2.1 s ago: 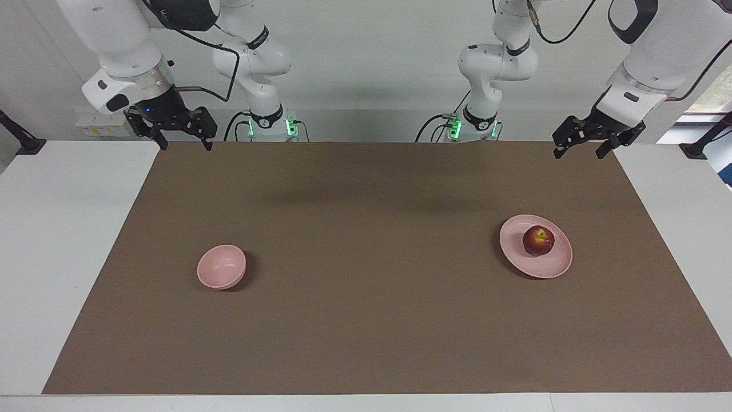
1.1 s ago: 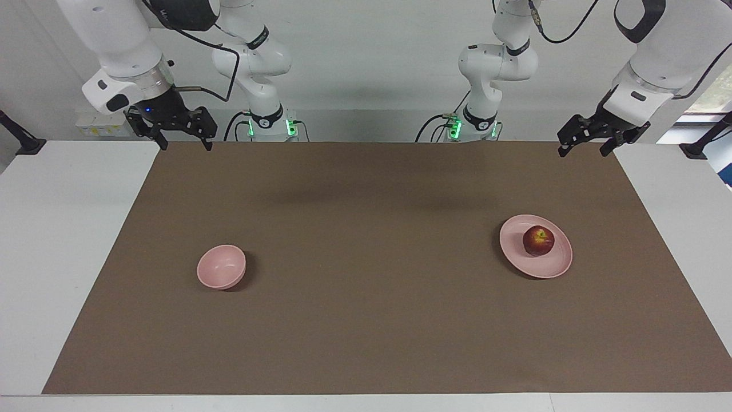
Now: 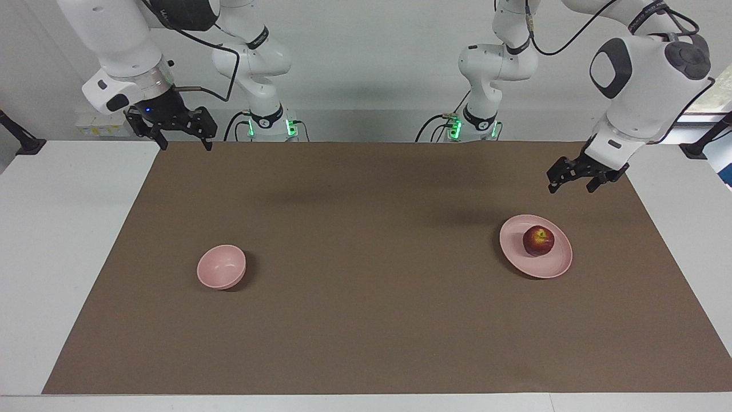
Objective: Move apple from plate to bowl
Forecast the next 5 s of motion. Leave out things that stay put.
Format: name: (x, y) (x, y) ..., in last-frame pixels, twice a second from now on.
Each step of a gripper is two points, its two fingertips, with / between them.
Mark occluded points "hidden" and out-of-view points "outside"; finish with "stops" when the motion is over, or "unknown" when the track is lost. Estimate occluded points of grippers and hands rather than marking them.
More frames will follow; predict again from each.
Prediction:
red apple: (539, 240) (539, 240) (539, 240) (539, 240) (533, 239) (523, 236) (499, 234) (440, 219) (408, 206) (379, 193) (363, 192)
robot's left gripper: (554, 188)/(590, 187) (538, 216)/(570, 215) (528, 242)/(560, 241) (523, 244)/(553, 243) (527, 245)/(553, 244) (512, 242)/(537, 238) (476, 238)/(498, 231) (427, 226)/(447, 216) (394, 213)/(411, 200) (377, 205)/(386, 188) (364, 204)/(366, 183)
robot's right gripper: (166, 146)/(207, 147) (166, 146)/(207, 147) (166, 146)/(207, 147) (166, 146)/(207, 147) (166, 146)/(207, 147) (177, 147)/(217, 146) (217, 171)/(250, 165) (263, 215)/(286, 202) (312, 220)/(328, 200) (325, 226)/(333, 202) (330, 215)/(335, 187)

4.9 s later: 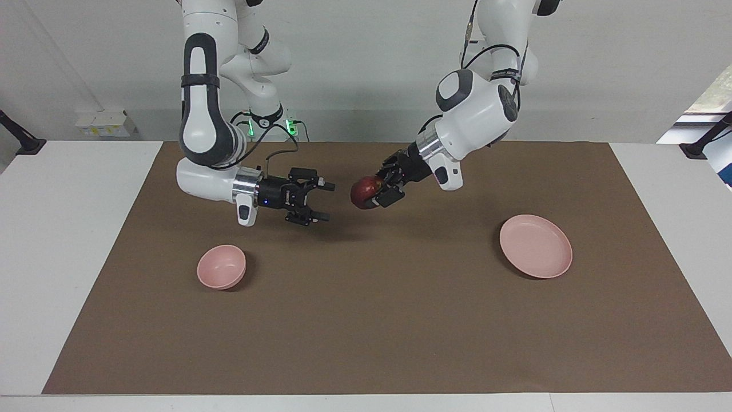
red apple: (366, 192) (355, 190) (348, 181) (334, 170) (333, 169) (332, 168) (332, 168) (331, 168) (301, 178) (275, 199) (253, 222)
robot's left gripper: (367, 205)/(371, 184) (356, 202)/(354, 180) (349, 193)/(348, 171) (335, 181)/(336, 160) (334, 180)/(335, 160) (334, 180)/(335, 160) (334, 180)/(335, 160) (335, 178)/(336, 154) (340, 182)/(344, 160) (370, 198)/(379, 179) (409, 208)/(428, 195)
robot's right gripper: (329, 216)/(334, 189) (332, 207)/(333, 178) (332, 200)/(331, 168) (341, 194)/(339, 162) (342, 187)/(340, 155) (343, 183)/(341, 151) (344, 182)/(342, 152) (336, 184)/(336, 155) (306, 192)/(312, 163) (266, 214)/(283, 190) (226, 245)/(255, 228)

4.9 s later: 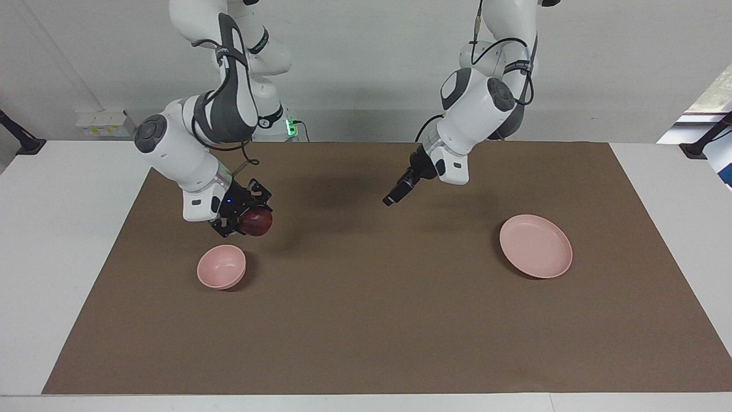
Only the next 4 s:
red apple: (255, 220) (233, 239) (217, 261) (218, 270) stops
robot's left gripper: (405, 207)/(424, 193) (450, 218)/(477, 213) (499, 215)/(529, 217) (520, 208)/(555, 210) (541, 191)/(577, 194) (546, 186)/(583, 188) (554, 179)/(591, 180) (563, 157)/(602, 158) (568, 145)/(607, 146)
robot's right gripper: (230, 243)/(258, 225) (199, 254)/(231, 240) (200, 273)/(230, 261) (198, 274)/(232, 260) (198, 265)/(233, 252) (208, 224)/(246, 220) (196, 170)/(235, 172) (176, 149)/(215, 150) (166, 149)/(206, 152)

